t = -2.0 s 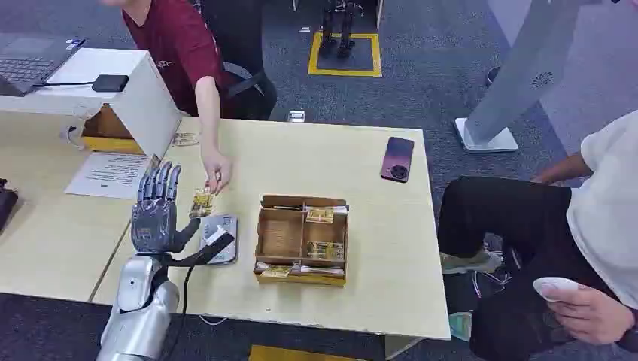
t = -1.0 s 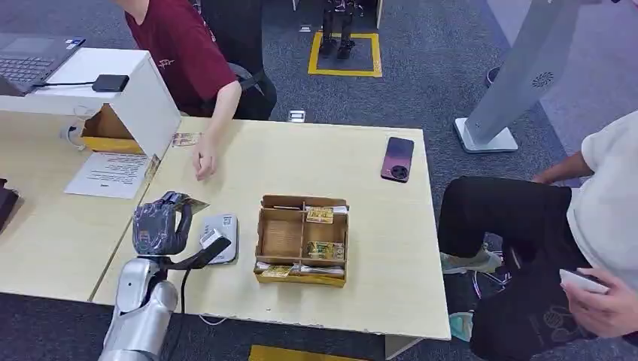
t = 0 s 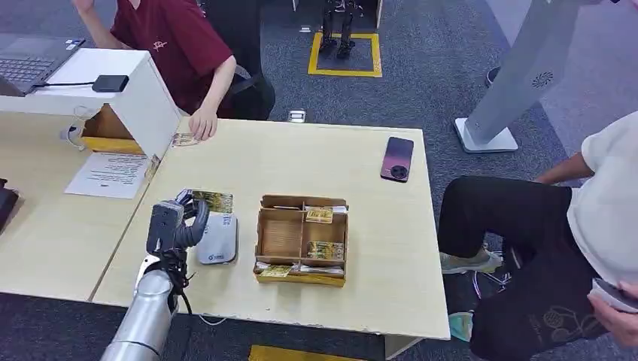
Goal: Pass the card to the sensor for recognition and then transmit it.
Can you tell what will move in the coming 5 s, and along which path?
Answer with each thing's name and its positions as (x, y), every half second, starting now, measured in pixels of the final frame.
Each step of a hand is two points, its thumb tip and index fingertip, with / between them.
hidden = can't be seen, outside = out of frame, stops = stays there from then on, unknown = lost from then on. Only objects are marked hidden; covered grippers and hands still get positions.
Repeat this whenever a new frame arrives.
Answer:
yellow printed card: (211, 201) (208, 201) (200, 212) (197, 220) (199, 226) (200, 232) (200, 235) (200, 237) (200, 239) (205, 240) (186, 216)
white computer mouse: (615, 296) (617, 314) (621, 316) (614, 313) (600, 308) (586, 302) (581, 304) (579, 307) (583, 311) (610, 316) (592, 300)
five-fingered robot hand: (202, 201)/(189, 193) (199, 201)/(186, 192) (191, 213)/(179, 203) (188, 220)/(176, 210) (189, 225)/(178, 215) (189, 229)/(179, 220) (189, 233)/(181, 223) (189, 236)/(183, 226) (191, 238)/(185, 228) (196, 239)/(186, 229) (179, 217)/(167, 211)
human hand on the right: (619, 283)/(590, 296) (622, 304)/(590, 316) (627, 305)/(594, 316) (619, 302)/(588, 313) (602, 295)/(574, 309) (585, 289)/(561, 304) (578, 290)/(557, 306) (575, 292)/(556, 309) (580, 297)/(560, 313) (618, 309)/(584, 316) (598, 292)/(566, 301)
human hand on the left: (88, 1)/(76, 0) (85, 1)/(70, 0) (76, 7)/(59, 4) (79, 8)/(61, 5) (88, 6)/(71, 3) (98, 3)/(82, 1) (99, 3)/(82, 1) (98, 2)/(80, 1) (97, 2)/(79, 1) (100, 3)/(83, 1) outside

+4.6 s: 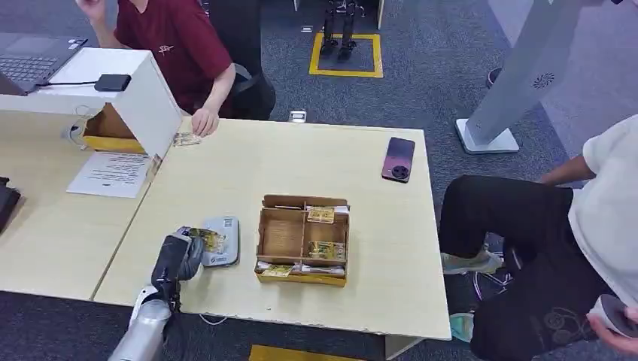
yellow printed card: (205, 240) (182, 210) (167, 179) (165, 151) (167, 137) (178, 133) (176, 140) (173, 148) stops
white computer mouse: (615, 317) (586, 296) (568, 284) (564, 288) (568, 295) (595, 275) (604, 255) (612, 235) (596, 238) stops
five-fingered robot hand: (197, 239)/(186, 229) (175, 212)/(162, 206) (160, 184)/(146, 180) (158, 158)/(142, 152) (171, 158)/(140, 146) (198, 190)/(168, 173) (236, 239)/(211, 203) (274, 288)/(254, 232) (279, 296)/(293, 257) (269, 285)/(284, 242) (269, 287)/(285, 244)
middle human hand: (192, 124)/(195, 135) (192, 116)/(195, 127) (183, 119)/(189, 128) (168, 133)/(176, 139) (185, 130)/(191, 135) (189, 125)/(192, 133) (184, 130)/(187, 139) (178, 135)/(182, 146) stops
human hand on the right: (626, 311)/(589, 317) (591, 287)/(560, 297) (568, 274)/(541, 286) (564, 278)/(538, 288) (571, 283)/(543, 296) (597, 263)/(572, 277) (597, 243)/(584, 260) (598, 223)/(597, 243) (579, 228)/(581, 247) (572, 230)/(573, 248) (576, 227)/(577, 245)

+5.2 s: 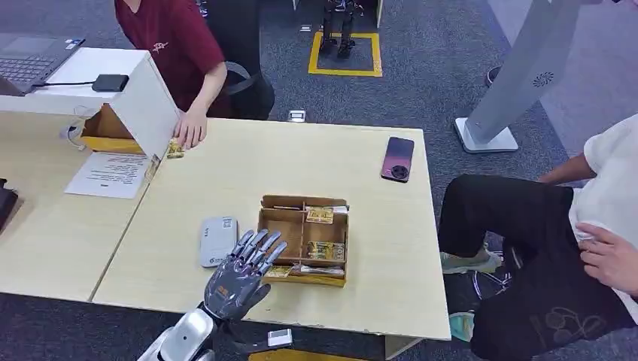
white computer mouse: (594, 238) (594, 239) (593, 239) (593, 240) (592, 240) (596, 239) (601, 238) (605, 236) (608, 235) (612, 234) (615, 234)
five-fingered robot hand: (269, 287)/(285, 244) (274, 291)/(287, 246) (279, 294)/(290, 247) (280, 295)/(288, 247) (275, 292)/(282, 243) (271, 286)/(275, 244) (266, 280)/(268, 246) (264, 276)/(266, 250) (263, 272)/(265, 255) (262, 267)/(265, 260) (260, 265)/(264, 258)
human hand on the right: (577, 225)/(579, 243) (577, 227)/(578, 245) (576, 229)/(578, 247) (576, 231)/(577, 249) (574, 232)/(577, 250) (577, 232)/(580, 249) (581, 231)/(583, 247) (585, 230)/(587, 246) (589, 229)/(590, 245) (593, 228)/(593, 244) (595, 228)/(595, 244)

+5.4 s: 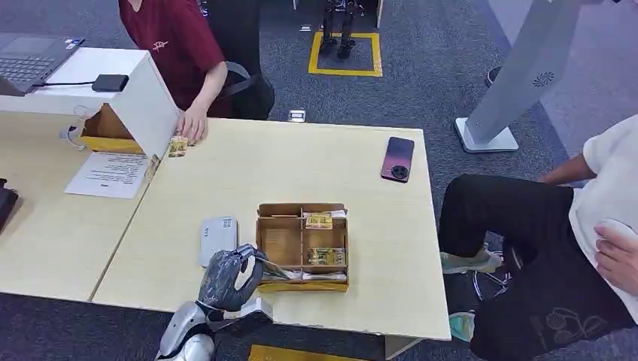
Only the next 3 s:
yellow printed card: (273, 269) (273, 269) (271, 271) (266, 269) (259, 261) (242, 232) (169, 142)
white computer mouse: (617, 234) (622, 234) (629, 233) hidden hidden (624, 258) (616, 267)
five-fingered robot hand: (259, 263)/(263, 255) (259, 263)/(263, 255) (257, 263)/(263, 256) (252, 259)/(262, 251) (244, 252)/(256, 244) (224, 224)/(235, 214) (151, 139)/(158, 129)
middle human hand: (178, 130)/(184, 141) (183, 120)/(188, 129) (188, 111)/(191, 120) (192, 110)/(195, 119) (197, 116)/(203, 127) (204, 141)/(219, 152) (165, 123)/(191, 137)
human hand on the right: (597, 228)/(597, 243) (603, 228)/(603, 244) (612, 228)/(611, 243) (622, 226)/(620, 242) (631, 229)/(629, 250) (616, 254)/(616, 275) (603, 271)/(605, 290)

